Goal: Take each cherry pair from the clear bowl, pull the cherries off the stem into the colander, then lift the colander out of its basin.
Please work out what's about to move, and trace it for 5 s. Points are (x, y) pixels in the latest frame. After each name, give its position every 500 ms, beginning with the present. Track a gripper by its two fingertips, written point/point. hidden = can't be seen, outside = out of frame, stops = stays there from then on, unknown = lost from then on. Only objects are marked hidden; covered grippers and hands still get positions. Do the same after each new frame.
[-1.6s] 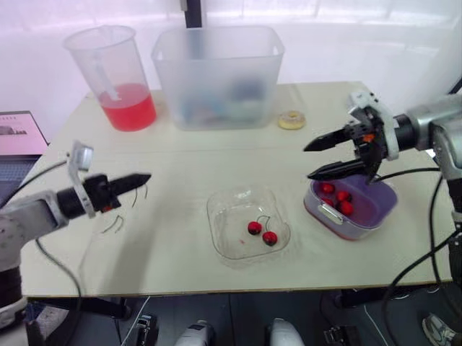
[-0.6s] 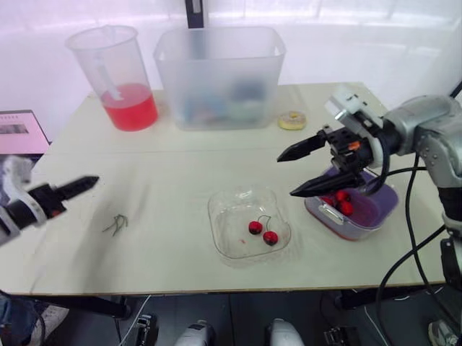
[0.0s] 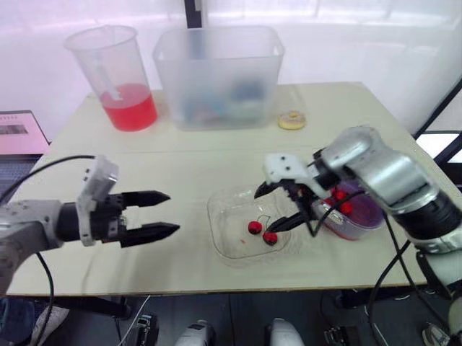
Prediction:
green cherry stem: (264, 221) hidden hidden hidden hidden (242, 218) hidden hidden (232, 198) (222, 156) (210, 132)
red cherry: (255, 228) (255, 228) (255, 228) hidden hidden (232, 225) (232, 225) (230, 226) (228, 218) (217, 173) (205, 151)
red cherry: (270, 238) (270, 238) (270, 238) (268, 235) (250, 231) (247, 233) (248, 233) hidden (246, 213) (236, 173) (223, 147)
left gripper: (170, 197)/(180, 226) (181, 197)/(193, 227) (191, 197)/(206, 227) (193, 194)/(209, 223) (178, 200)/(192, 227) (176, 197)/(190, 224) (177, 194)/(191, 221) (177, 196)/(190, 224) (177, 191)/(192, 218) (186, 143)/(201, 156) (213, 120)/(221, 123)
right gripper: (254, 197)/(266, 231) (254, 207)/(267, 235) (254, 216)/(269, 239) (253, 214)/(270, 239) (242, 215)/(258, 235) (241, 208)/(254, 233) (243, 212)/(250, 243) (242, 222)/(246, 241) (241, 216)/(243, 225) (232, 168)/(234, 178) (220, 140)/(223, 151)

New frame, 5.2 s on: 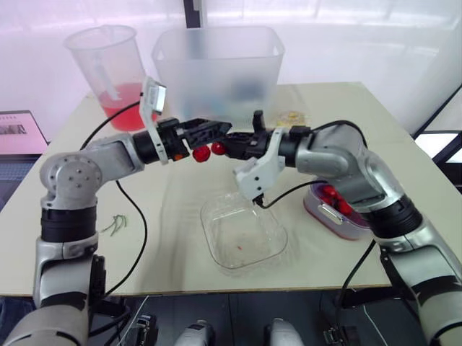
green cherry stem: (206, 136) (204, 142) (202, 142) (206, 145) (213, 156) (214, 159) (215, 159) (216, 160) (219, 159) stops
red cherry: (201, 154) (201, 160) (200, 158) (204, 161) (212, 174) (213, 177) (214, 177) (214, 178) (215, 176) stops
red cherry: (219, 148) (219, 154) (219, 150) (226, 152) (235, 166) (235, 168) (236, 169) (239, 169) (269, 189) (347, 187) (361, 194)
left gripper: (228, 124)/(232, 125) (228, 128)/(230, 130) (221, 128)/(224, 130) (226, 130)/(227, 133) (238, 144)/(239, 146) (238, 146)/(240, 148) (239, 147)/(240, 149) (240, 147)/(241, 149) (240, 145)/(242, 147) stops
right gripper: (217, 140)/(219, 151) (216, 146)/(219, 156) (235, 140)/(240, 170) (265, 135)/(256, 165) (239, 153)/(238, 176) (225, 162)/(224, 174) (223, 164)/(223, 174) (226, 166)/(226, 174) (257, 188)/(257, 196) (338, 185)/(336, 193) (308, 167)/(306, 182)

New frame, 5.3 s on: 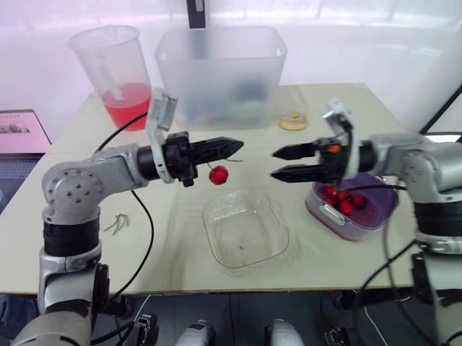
green cherry stem: (222, 157) (222, 157) (223, 157) (223, 157) (225, 159) (224, 158) (215, 164) (183, 181) (132, 213) (124, 219) (126, 218)
red cherry: (219, 175) (219, 175) (219, 175) (220, 175) (232, 184) (295, 184) (365, 193) (352, 212) (356, 215) stops
left gripper: (243, 142)/(244, 144) (244, 143)/(245, 145) (244, 142)/(245, 144) (245, 142)/(246, 144) (246, 143)/(247, 145) (243, 140)/(245, 142) (234, 146)/(235, 149) (199, 165)/(200, 167) (141, 200)/(141, 202) (130, 188)/(138, 200) (144, 160)/(159, 188)
right gripper: (272, 155)/(270, 174) (217, 161)/(217, 180) (206, 173)/(205, 187) (203, 176)/(202, 184) (216, 185)/(215, 191) (281, 184)/(280, 190) (358, 183)/(354, 193) (341, 163)/(337, 185) (295, 154)/(301, 184) (315, 156)/(316, 186) (369, 161)/(358, 184)

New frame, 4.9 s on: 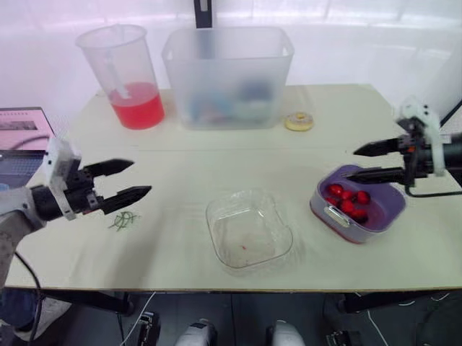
red cherry: (359, 215) (359, 215) (359, 215) (359, 215) hidden hidden hidden hidden hidden hidden (391, 177)
red cherry: (336, 190) (336, 190) (336, 190) (336, 190) (336, 190) (336, 189) (336, 187) (340, 180) (346, 169) (349, 167) (362, 162)
red cherry: (348, 195) (348, 195) (348, 195) (348, 195) hidden hidden hidden hidden hidden (363, 172) (374, 171)
red cherry: (347, 206) (347, 206) (347, 206) (347, 206) (347, 206) (348, 206) (350, 203) (353, 199) hidden (365, 183) (377, 178)
red cherry: (331, 202) (331, 202) (331, 202) (331, 202) (331, 202) (332, 201) (333, 199) (338, 192) (345, 180) (346, 180) hidden
purple colander: (357, 202) (357, 202) (357, 202) (357, 202) (357, 202) (358, 201) (361, 198) (368, 190) (376, 178) (378, 176) (386, 175)
left gripper: (134, 162)/(152, 187) (184, 152)/(189, 190) (186, 147)/(191, 179) (182, 157)/(192, 186) (182, 151)/(194, 181) (182, 151)/(194, 181) (185, 153)/(197, 183) (192, 154)/(202, 185) (197, 152)/(206, 183) (199, 151)/(208, 181) (201, 149)/(209, 180)
right gripper: (353, 153)/(344, 177) (433, 193)/(417, 210) (417, 183)/(398, 207) (349, 191)/(336, 220) (334, 206)/(324, 228) (335, 213)/(327, 224) (336, 213)/(332, 221) (341, 210)/(338, 216) (348, 202)/(345, 208) (352, 201)/(349, 207) (361, 195)/(358, 200)

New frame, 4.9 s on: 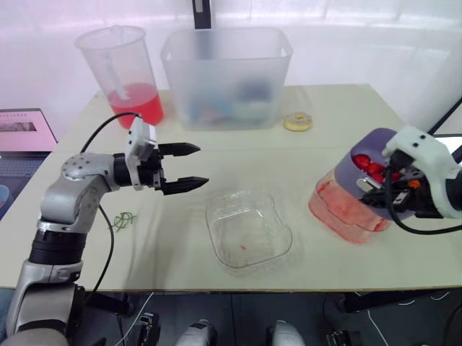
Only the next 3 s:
red cherry: (392, 175) (387, 184) (384, 164) (320, 125) (284, 160) (288, 167) (289, 167)
red cherry: (362, 161) (362, 169) (358, 151) (297, 115) (255, 155) (259, 162) (259, 162)
red cherry: (375, 169) (374, 179) (370, 161) (309, 120) (266, 156) (269, 162) (269, 162)
red cherry: (377, 178) hidden hidden (310, 128) (269, 162) (275, 169) (275, 169)
red cherry: hidden hidden hidden hidden (256, 165) (262, 174) (262, 174)
purple colander: (386, 173) (385, 183) (378, 163) (315, 118) (268, 154) (272, 161) (273, 161)
left gripper: (201, 149)/(209, 180) (201, 151)/(209, 182) (193, 155)/(203, 184) (182, 164)/(197, 192) (160, 174)/(183, 200) (152, 169)/(176, 193) (152, 173)/(174, 194)
right gripper: (362, 195)/(358, 200) (359, 195)/(356, 200) (353, 179)/(350, 184) (302, 145)/(299, 150) (270, 171)/(269, 178) (276, 161)/(277, 185) (366, 145)/(352, 168)

